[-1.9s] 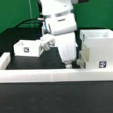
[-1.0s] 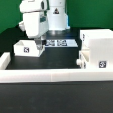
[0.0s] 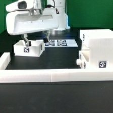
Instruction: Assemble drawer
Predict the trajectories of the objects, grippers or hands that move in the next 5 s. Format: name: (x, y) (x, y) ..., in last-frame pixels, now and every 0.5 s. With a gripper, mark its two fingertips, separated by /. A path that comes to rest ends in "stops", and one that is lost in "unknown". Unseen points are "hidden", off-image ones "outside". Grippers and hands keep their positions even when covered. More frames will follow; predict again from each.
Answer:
white drawer with knob: (29, 48) (29, 48) (29, 48) (29, 48) (29, 48) (29, 48) (29, 48) (31, 48) (36, 46) (44, 45) (47, 46)
gripper: (30, 46)/(44, 43) (28, 46)/(45, 43) (29, 44)/(46, 42) (30, 44)/(46, 42) (33, 46)/(48, 45) (35, 50)/(50, 49) (38, 50)/(46, 49) (42, 49)/(43, 49) (51, 45)/(52, 44) (57, 43)/(58, 43) (56, 43)/(57, 43)

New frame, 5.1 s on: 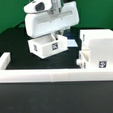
white drawer with knob: (48, 46) (52, 45) (57, 45) (62, 45) (67, 47) (69, 48) (70, 49) (70, 50) (70, 50) stops
gripper: (56, 43)/(57, 43) (56, 43)/(57, 43) (56, 43)/(56, 43) (56, 44)/(56, 43) (60, 46)/(60, 45) (61, 46)/(61, 46) (62, 47)/(62, 47) (63, 49)/(63, 48) stops

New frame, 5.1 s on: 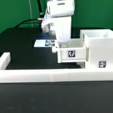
white drawer with knob: (71, 50) (73, 50) (73, 50) (74, 51) (77, 51) (79, 51) (79, 51) (79, 51) (79, 51) (79, 51) (82, 51)
gripper: (64, 48)/(63, 48) (64, 48)/(64, 48) (64, 48)/(64, 48) (64, 48)/(64, 48) (68, 48)/(67, 47) (70, 48)/(69, 48) (70, 48)/(68, 44) (70, 38)/(67, 34) (55, 40)/(54, 35) (55, 52)/(53, 45) (65, 55)/(62, 48)

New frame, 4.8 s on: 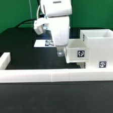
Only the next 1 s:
white drawer with knob: (79, 51) (87, 50) (94, 50)
gripper: (60, 55)/(58, 48) (73, 54)/(69, 47) (80, 53)/(76, 46)

